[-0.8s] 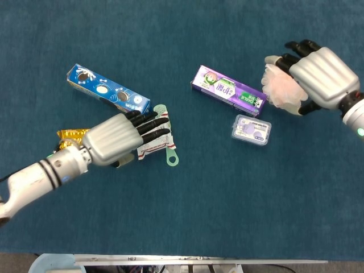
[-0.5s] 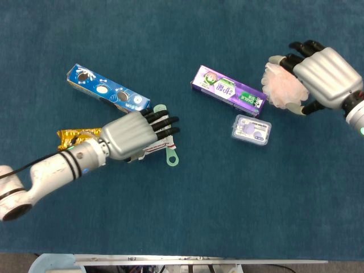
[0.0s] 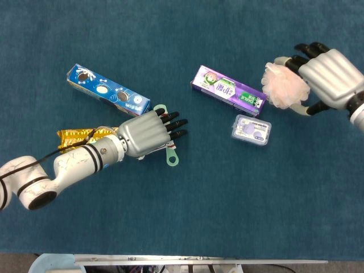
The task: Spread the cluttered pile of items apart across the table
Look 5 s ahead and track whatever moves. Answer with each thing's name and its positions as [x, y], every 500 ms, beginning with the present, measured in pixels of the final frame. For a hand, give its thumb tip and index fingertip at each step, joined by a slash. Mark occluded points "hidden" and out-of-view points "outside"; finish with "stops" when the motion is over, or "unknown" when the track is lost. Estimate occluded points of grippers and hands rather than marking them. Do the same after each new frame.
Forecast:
blue cookie box: [108, 91] [108, 91] [100, 87] [95, 85] stops
gold biscuit pack: [97, 140] [97, 140] [75, 141] [63, 143] stops
white and red snack packet: [154, 136] [151, 136] [126, 131] [107, 130] [102, 124] [114, 118] stops
left robot hand: [154, 147]/[187, 132] [150, 146]/[173, 135] [127, 146]/[147, 133] [107, 141]/[125, 127] [85, 133]/[105, 116] [70, 125]/[90, 105] [51, 110]/[67, 78] [50, 105]/[63, 72] [44, 109]/[56, 75] [35, 110]/[47, 78] [33, 113]/[45, 80]
right robot hand: [291, 106]/[275, 61] [295, 106]/[279, 61] [291, 107]/[275, 62] [288, 108]/[272, 63] [286, 110]/[270, 65] [258, 133]/[234, 93] [222, 146]/[195, 125] [198, 147]/[172, 136] [184, 150]/[155, 138] [176, 147]/[147, 133] [176, 147]/[148, 134]

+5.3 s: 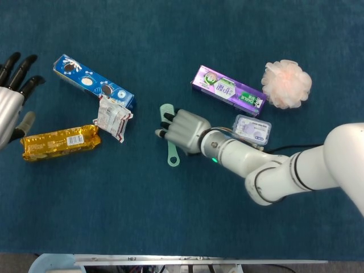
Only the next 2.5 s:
green brush: [170, 134] [202, 133] [221, 133] [225, 134] stops
left robot hand: [31, 113]/[44, 80] [34, 114]/[46, 81] [39, 111]/[52, 78] [28, 108]/[37, 75] [9, 113]/[10, 78] outside
right robot hand: [181, 146]/[156, 133] [216, 143]/[192, 130] [233, 134]/[208, 119] [263, 102]/[241, 74] [345, 95]/[335, 53] outside

